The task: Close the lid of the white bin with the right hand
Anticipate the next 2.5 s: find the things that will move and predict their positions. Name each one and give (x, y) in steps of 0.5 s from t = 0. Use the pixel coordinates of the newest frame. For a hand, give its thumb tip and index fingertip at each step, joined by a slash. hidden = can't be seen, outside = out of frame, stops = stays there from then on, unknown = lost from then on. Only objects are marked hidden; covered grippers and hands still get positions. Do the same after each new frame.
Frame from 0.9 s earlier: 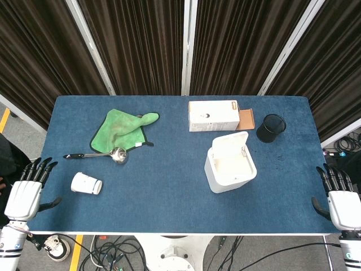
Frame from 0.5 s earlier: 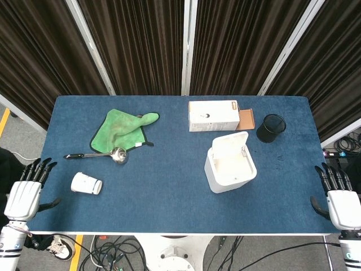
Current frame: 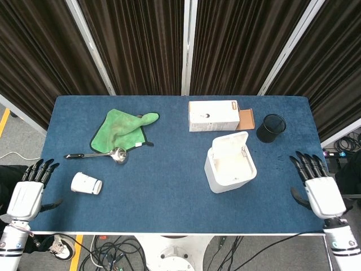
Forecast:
white bin lid: (230, 145) (230, 145) (230, 145) (230, 146) (231, 159) (232, 163)
right robot hand: (292, 187)/(289, 156) (248, 160)/(235, 132) (227, 152)/(214, 126) (231, 155)/(216, 134) (242, 178)/(225, 156) (249, 189)/(231, 168)

